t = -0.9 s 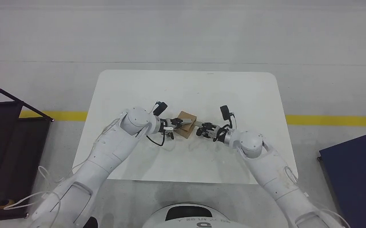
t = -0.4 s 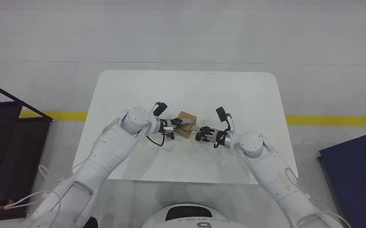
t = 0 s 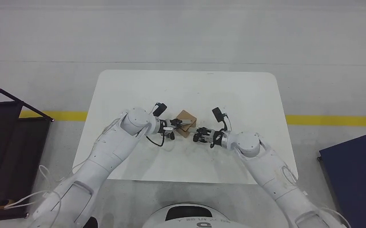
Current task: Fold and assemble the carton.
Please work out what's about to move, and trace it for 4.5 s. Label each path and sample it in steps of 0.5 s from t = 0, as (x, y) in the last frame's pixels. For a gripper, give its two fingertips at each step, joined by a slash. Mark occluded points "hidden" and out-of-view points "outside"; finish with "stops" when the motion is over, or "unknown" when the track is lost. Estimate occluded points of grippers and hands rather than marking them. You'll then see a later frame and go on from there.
small brown cardboard carton: (185, 124) (185, 123) (186, 122) (188, 124) (191, 127) stops
robot's left gripper: (173, 136)/(191, 121) (173, 135)/(191, 121) (172, 136)/(191, 122) (170, 122)/(185, 105) (171, 111)/(182, 91) (183, 120)/(186, 95) (161, 114)/(161, 91) stops
robot's right gripper: (188, 127)/(195, 136) (194, 121)/(199, 132) (199, 119)/(203, 129) (201, 119)/(204, 129) (197, 116)/(201, 124) (204, 113)/(205, 114) (194, 121)/(194, 121) (192, 119)/(192, 119) (192, 119)/(192, 119) (215, 119)/(215, 119)

